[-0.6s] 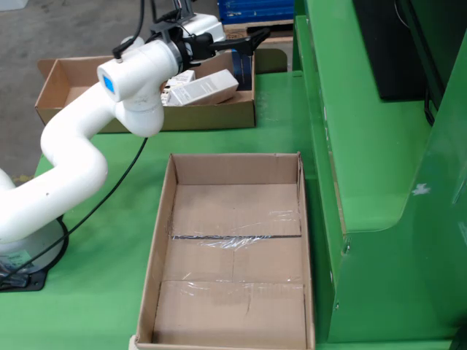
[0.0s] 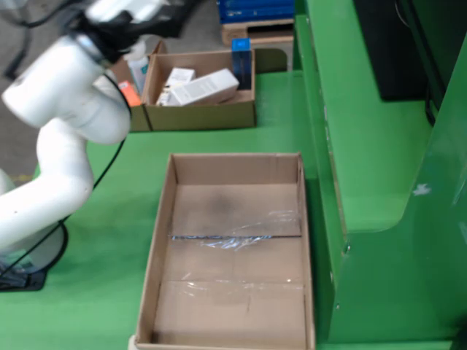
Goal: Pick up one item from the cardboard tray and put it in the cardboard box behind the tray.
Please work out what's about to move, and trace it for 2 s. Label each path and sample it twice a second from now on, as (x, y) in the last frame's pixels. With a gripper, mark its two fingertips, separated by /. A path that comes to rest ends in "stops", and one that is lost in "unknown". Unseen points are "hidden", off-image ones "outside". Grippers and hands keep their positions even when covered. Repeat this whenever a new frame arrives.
robot's right gripper: outside outside outside/(178, 30) (163, 49)/(197, 159) (123, 100)/(141, 233)

